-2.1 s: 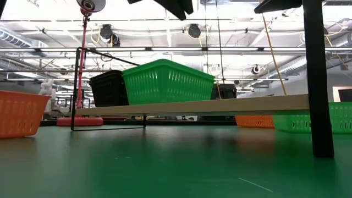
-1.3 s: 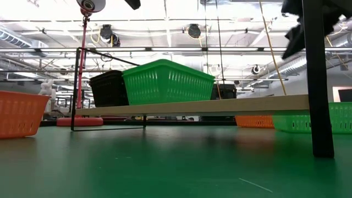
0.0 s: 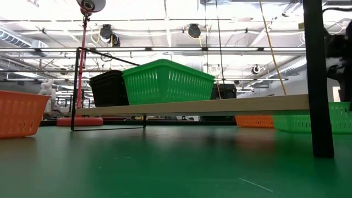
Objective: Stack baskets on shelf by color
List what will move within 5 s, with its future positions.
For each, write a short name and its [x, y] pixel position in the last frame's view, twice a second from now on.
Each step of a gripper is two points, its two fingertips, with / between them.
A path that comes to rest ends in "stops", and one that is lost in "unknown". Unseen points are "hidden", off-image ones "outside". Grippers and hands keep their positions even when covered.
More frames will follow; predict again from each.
green plastic basket: [316, 117] [309, 103] [261, 35] [221, 19] [194, 24] [177, 44] [174, 54] [171, 64] [170, 72] [170, 75] [171, 77]
robot's right gripper: outside/[346, 115] [332, 99]/[332, 99] [280, 37]/[280, 37] [240, 31]/[240, 31] [217, 32]/[217, 32] [205, 59]/[204, 59] [203, 62]/[202, 62] [204, 63]/[201, 61] [205, 52]/[198, 47] outside outside

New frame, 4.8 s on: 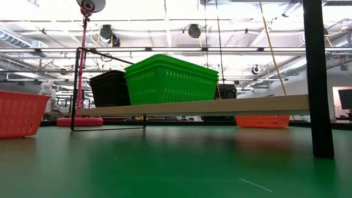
green plastic basket: [171, 77] [171, 77] [171, 77] [171, 77] [171, 77] [171, 77] [171, 77] [171, 77] [160, 78] [149, 79] [148, 79]
green plastic basket: [171, 84] [171, 84] [171, 84] [171, 84] [171, 84] [171, 84] [171, 84] [171, 84] [160, 85] [149, 86] [148, 86]
stack of black baskets: [118, 89] [118, 89] [118, 89] [118, 89] [118, 89] [118, 89] [118, 89] [118, 89] [114, 90] [109, 90] [109, 90]
orange plastic basket: [15, 114] [15, 114] [15, 114] [19, 108] [25, 98] [86, 46] [174, 9] [210, 10] [222, 34] [228, 57] [223, 66]
robot's left gripper: outside outside outside outside outside outside outside outside outside [251, 4]/[253, 2] [251, 24]/[254, 22]
robot's right gripper: outside outside outside outside outside outside outside [265, 9]/[258, 11] outside stops

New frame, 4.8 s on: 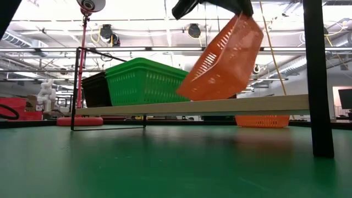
green plastic basket: [149, 79] [148, 79] [148, 79] [148, 79] [148, 79] [148, 79] [151, 79] [155, 77] stops
green plastic basket: [149, 86] [148, 86] [148, 86] [148, 86] [148, 86] [148, 86] [151, 85] [155, 84] stops
orange plastic basket: [223, 62] [222, 71] [231, 79] [233, 81] [233, 81] [233, 81] [238, 80] [246, 78] stops
wooden shelf with black metal frame: [201, 106] [201, 106] [201, 106] [201, 106] [201, 106] [201, 106] [207, 105] [217, 105] stops
robot's left gripper: [249, 15]/[252, 13] [255, 27]/[263, 21] [247, 5]/outside [145, 16]/[147, 16] [111, 46]/[111, 46] [94, 74]/[94, 74] [104, 97]/[104, 97] [109, 97]/[109, 97] [110, 110]/[110, 110] [115, 109]/[115, 109] [113, 109]/[113, 109]
robot's right gripper: outside outside [265, 3]/[259, 7] [244, 32]/[240, 32] stops

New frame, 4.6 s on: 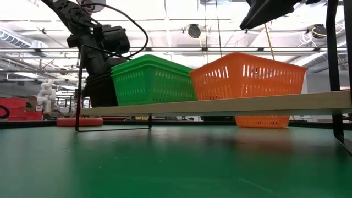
green plastic basket: [156, 77] [157, 77] [161, 76] [164, 75] [167, 73] [174, 71] [180, 69] [184, 68] [190, 67] stops
green plastic basket: [156, 84] [157, 84] [161, 83] [164, 82] [167, 81] [174, 79] [180, 78] [184, 76] [190, 75] stops
stack of black baskets: [114, 89] [115, 89] [116, 88] [117, 87] [119, 87] [123, 85] [127, 84] [129, 83] [132, 82] stops
orange plastic basket: [247, 78] [247, 78] [252, 77] [257, 76] [263, 74] [271, 72] [279, 70] [283, 69] [287, 68] stops
wooden shelf with black metal frame: [218, 105] [218, 105] [221, 105] [223, 105] [225, 105] [226, 105] [227, 105] stops
robot's left gripper: [116, 108]/[117, 108] [113, 107]/[113, 107] [115, 86]/[115, 86] [115, 90]/[115, 90] [115, 92]/[115, 92] [116, 97]/[116, 97] [122, 85]/[122, 85] [122, 86]/[122, 86] [123, 83]/[123, 83] [117, 62]/[117, 62] [116, 27]/[116, 27]
robot's right gripper: [244, 32]/[239, 32] [245, 32]/[240, 33] [246, 33]/[241, 34] [245, 32]/[240, 33] [245, 32]/[240, 33] [245, 32]/[240, 33] [244, 31]/[239, 32] [243, 30]/[238, 31] [242, 29]/[237, 30] [241, 29]/[238, 33] [255, 52]/[248, 56]

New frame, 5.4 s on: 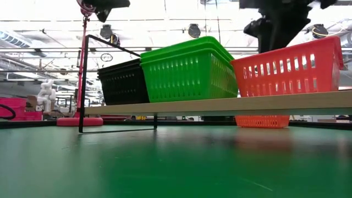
orange plastic basket: [288, 68] [294, 55] [298, 58] [302, 61] [305, 63] stops
orange plastic basket: [262, 117] [262, 117] [262, 117] [262, 117] [262, 117] [262, 117] [262, 117] [262, 116] [261, 116] [261, 115] [256, 67]
robot's left gripper: [130, 3]/[130, 3] [136, 14]/[136, 14] [136, 13]/[136, 13] [136, 13]/[136, 13] [136, 13]/[136, 13] [137, 11]/[137, 11] [137, 11]/[137, 11] [139, 7]/[139, 7] stops
robot's right gripper: [267, 64]/[259, 67] [277, 86]/[271, 88] [281, 85]/[276, 88] [277, 84]/[272, 87] [273, 70]/[268, 75] [255, 83]/[254, 82] [263, 106]/[263, 104] [261, 111]/[262, 109] [257, 112]/[258, 111] [261, 107]/[261, 107] [265, 57]/[265, 57]

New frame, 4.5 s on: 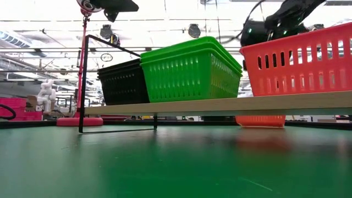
orange plastic basket: [305, 63] [305, 63] [305, 63] [305, 63] [305, 63] [305, 63] [283, 66] [288, 65] [299, 66] stops
orange plastic basket: [261, 115] [256, 67] [255, 34] [263, 24] [271, 13] [267, 26] [265, 34] [276, 37] [298, 57] stops
wooden shelf with black metal frame: [229, 105] [229, 105] [229, 105] [229, 105] [229, 105] [229, 105] [229, 105] [233, 105] [238, 105] stops
robot's left gripper: [139, 7]/[139, 7] [139, 5]/[139, 5] outside outside outside outside outside outside outside outside [152, 2]/outside
robot's right gripper: [261, 107]/[261, 107] [265, 57]/[265, 57] [267, 4]/[267, 4] outside outside outside [305, 16]/[305, 16] [314, 14]/[303, 10] outside outside outside

